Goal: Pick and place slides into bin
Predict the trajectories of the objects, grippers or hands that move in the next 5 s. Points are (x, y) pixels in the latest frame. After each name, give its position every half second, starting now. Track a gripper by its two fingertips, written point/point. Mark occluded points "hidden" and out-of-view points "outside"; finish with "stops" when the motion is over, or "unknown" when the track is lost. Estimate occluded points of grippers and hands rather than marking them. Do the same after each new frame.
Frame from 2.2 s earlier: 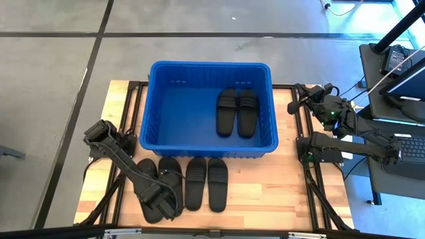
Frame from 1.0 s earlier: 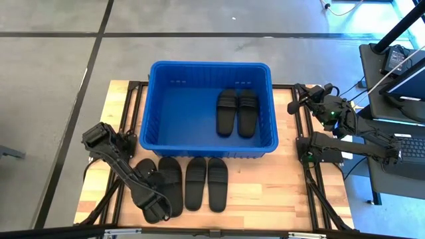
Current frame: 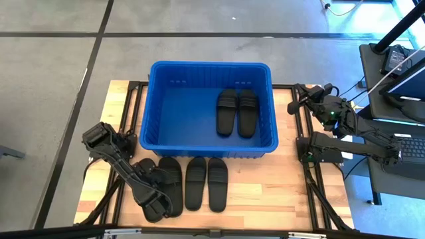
black slide sandal: (150, 191) (151, 198) (160, 204) (182, 211) (196, 161) (193, 115) (184, 96) (183, 101) (181, 106) (189, 109) (204, 111)
left gripper: (148, 179)/(149, 183) (149, 186)/(150, 189) (157, 192)/(158, 195) (174, 197)/(176, 200) (192, 152)/(195, 154) (192, 110)/(195, 110) (184, 93)/(186, 91) (183, 99)/(185, 97) (181, 105)/(183, 103) (189, 109)/(191, 106) (204, 111)/(206, 108)

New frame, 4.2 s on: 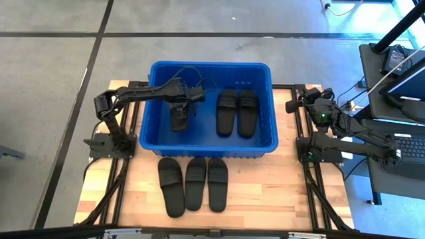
black slide sandal: (180, 108) (195, 110) (210, 112) (224, 114) (232, 116) (234, 115) (240, 115) (245, 118) (245, 121) stops
left gripper: (180, 108)/(182, 105) (195, 110)/(197, 107) (210, 112)/(212, 109) (224, 114)/(226, 112) (231, 116)/(233, 114) (233, 115)/(235, 112) (238, 115)/(240, 113) (243, 118)/(245, 115) (244, 120)/(246, 118) stops

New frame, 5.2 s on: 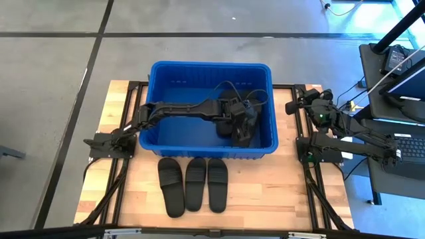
black slide sandal: (245, 123) (245, 123) (245, 123) (245, 123) (246, 123) (247, 123) (247, 125) (247, 126) (240, 125) (233, 124) (227, 124)
left gripper: (244, 123)/(248, 115) (243, 117)/(248, 109) (241, 111)/(247, 103) (240, 105)/(247, 98) (242, 110)/(247, 103) (243, 115)/(247, 108) (244, 117)/(247, 112) (244, 118)/(246, 114) (239, 116)/(241, 113) (233, 115)/(235, 112) (229, 115)/(231, 112)

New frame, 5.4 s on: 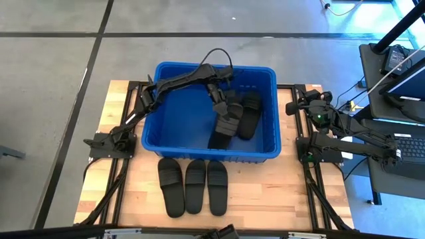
black slide sandal: (225, 127) (222, 135) (222, 135) (222, 135) (222, 135) (222, 135) (222, 135) (225, 137) stops
black slide sandal: (195, 187) (195, 195) stops
black slide sandal: (218, 188) (218, 197) stops
black slide sandal: (250, 116) (250, 124) stops
blue plastic bin: (212, 112) (211, 119) stops
left gripper: (226, 118)/(229, 115) (225, 122)/(230, 116) (219, 116)/(226, 109) (213, 110)/(223, 102) (208, 108)/(220, 100) (207, 124)/(218, 117) (207, 141)/(216, 135) (212, 145)/(221, 138) (211, 150)/(220, 141) (201, 155)/(212, 145) (191, 160)/(204, 148)

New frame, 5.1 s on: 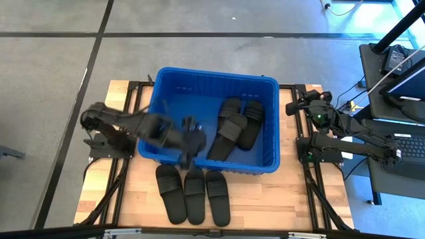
black slide sandal: (171, 194) (171, 194) (171, 194) (171, 194) (171, 194) (171, 194) (171, 194) (171, 194) (172, 195) (175, 204) (178, 212)
left gripper: (189, 161)/(202, 149) (175, 186)/(183, 189) (171, 188)/(175, 200) (171, 187)/(173, 199) (170, 185)/(173, 196) (170, 183)/(172, 193) (169, 182)/(171, 188) (169, 182)/(171, 186) (170, 183)/(171, 187) (171, 190)/(173, 194) (172, 198)/(174, 201)

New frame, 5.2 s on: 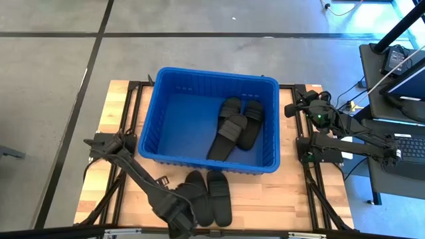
black slide sandal: (179, 215) (198, 201) (227, 135) (236, 135) (244, 136) (252, 136) (253, 137) stops
left gripper: (173, 200)/(175, 204) (194, 190)/(196, 193) (228, 129)/(230, 127) (236, 131)/(238, 129) (244, 133)/(246, 130) (252, 135)/(254, 132) (252, 136)/(256, 131) (252, 138)/(258, 130) (248, 129)/(256, 119) (232, 92)/(237, 81) (223, 69)/(221, 57)
right gripper: (296, 93)/(298, 91) (296, 93)/(298, 91) (296, 93)/(298, 91) (296, 93)/(298, 91) (296, 93)/(298, 91) (296, 92)/(298, 90) (296, 92)/(298, 90) (296, 92)/(298, 90) (295, 92)/(298, 90) (294, 87)/(297, 85) (298, 77)/(301, 75)

